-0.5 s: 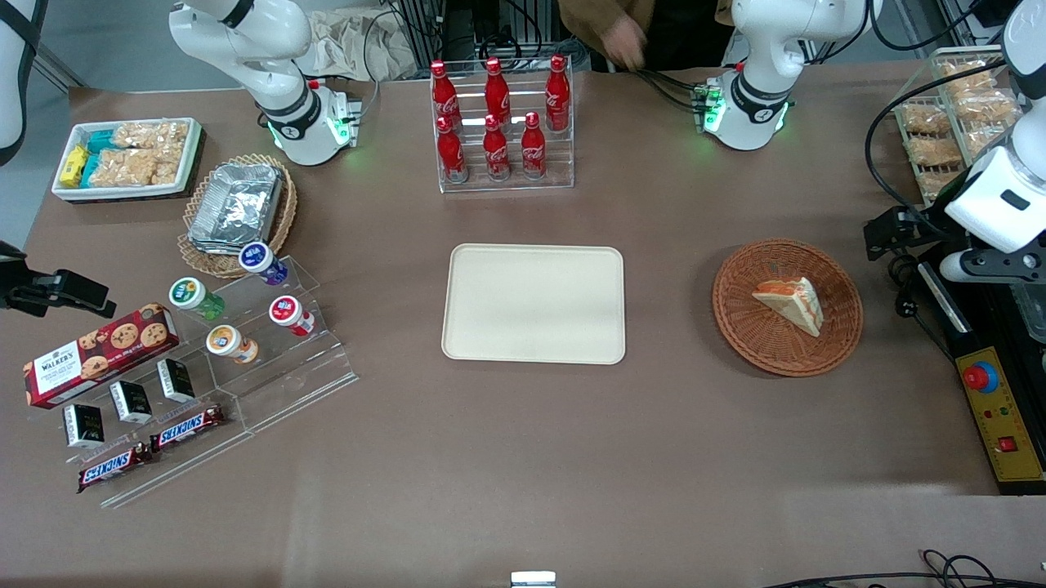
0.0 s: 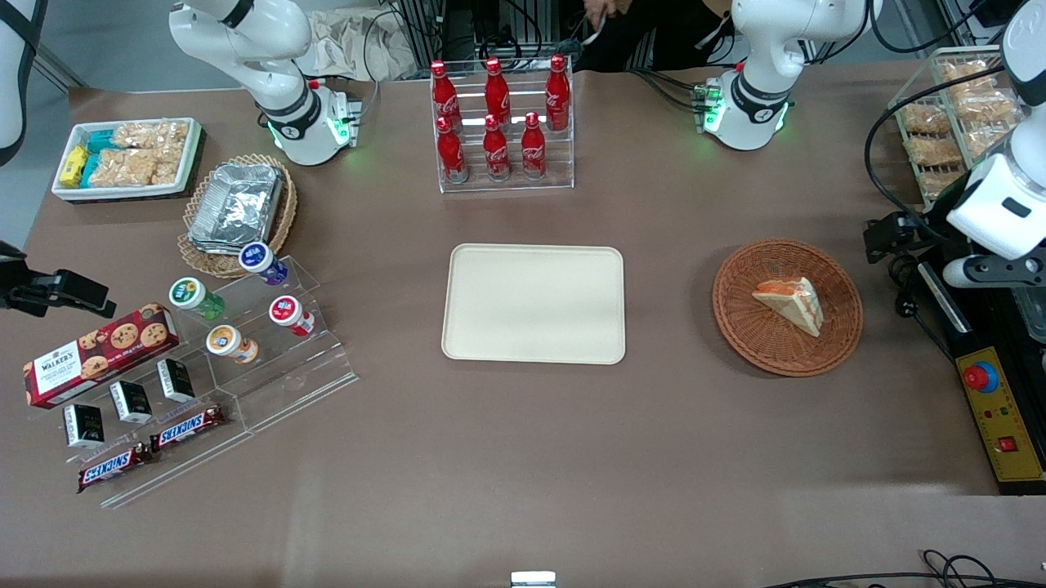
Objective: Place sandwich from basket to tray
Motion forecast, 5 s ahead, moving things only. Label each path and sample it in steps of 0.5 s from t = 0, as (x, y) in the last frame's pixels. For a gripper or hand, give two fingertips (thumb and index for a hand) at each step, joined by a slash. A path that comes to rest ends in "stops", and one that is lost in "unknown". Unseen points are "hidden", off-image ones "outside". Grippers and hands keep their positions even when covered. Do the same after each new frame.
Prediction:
wrapped triangular sandwich: (791, 304) (791, 304) (791, 304) (791, 304) (791, 304) (798, 299) (789, 289) (735, 279) (681, 270) (651, 283) (623, 297)
right gripper: (870, 260)/(868, 234) (845, 277)/(848, 253) (821, 295)/(829, 273) (797, 313)/(810, 293) (791, 314)/(804, 295) (799, 307)/(811, 289) (787, 295)/(803, 280) (724, 280)/(752, 271) (662, 265)/(702, 263) (633, 280)/(671, 279) (606, 296)/(641, 297)
human hand: (605, 18)/(593, 33) (554, 27)/(543, 41) (504, 35)/(493, 49) (453, 44)/(443, 57) (417, 64)/(409, 76) (432, 62)/(421, 73) (476, 47)/(464, 62) outside outside outside outside

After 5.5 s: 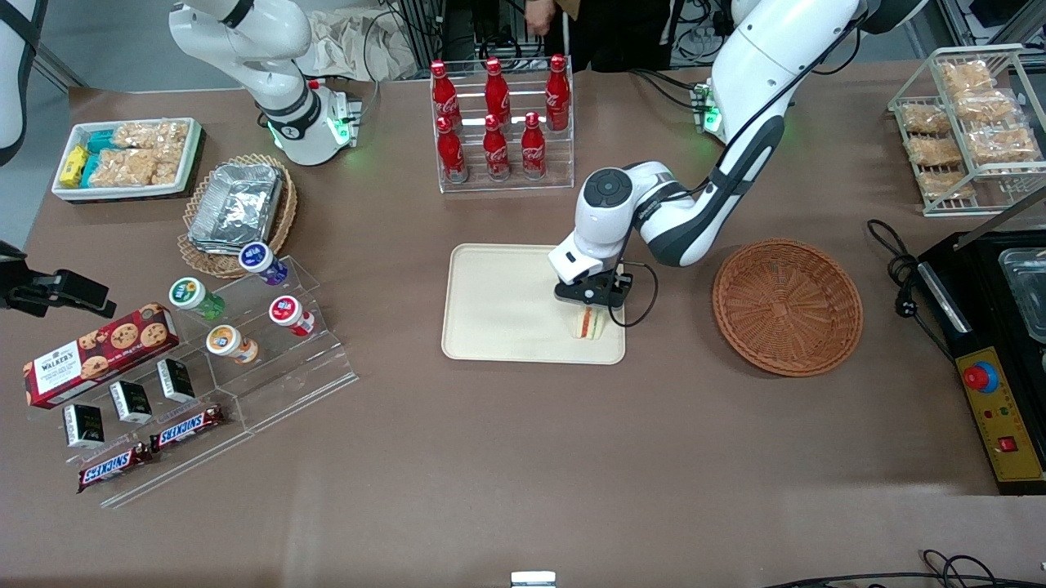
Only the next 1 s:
right gripper: (577, 314)/(608, 315) (640, 283)/(657, 274) (703, 252)/(706, 233)

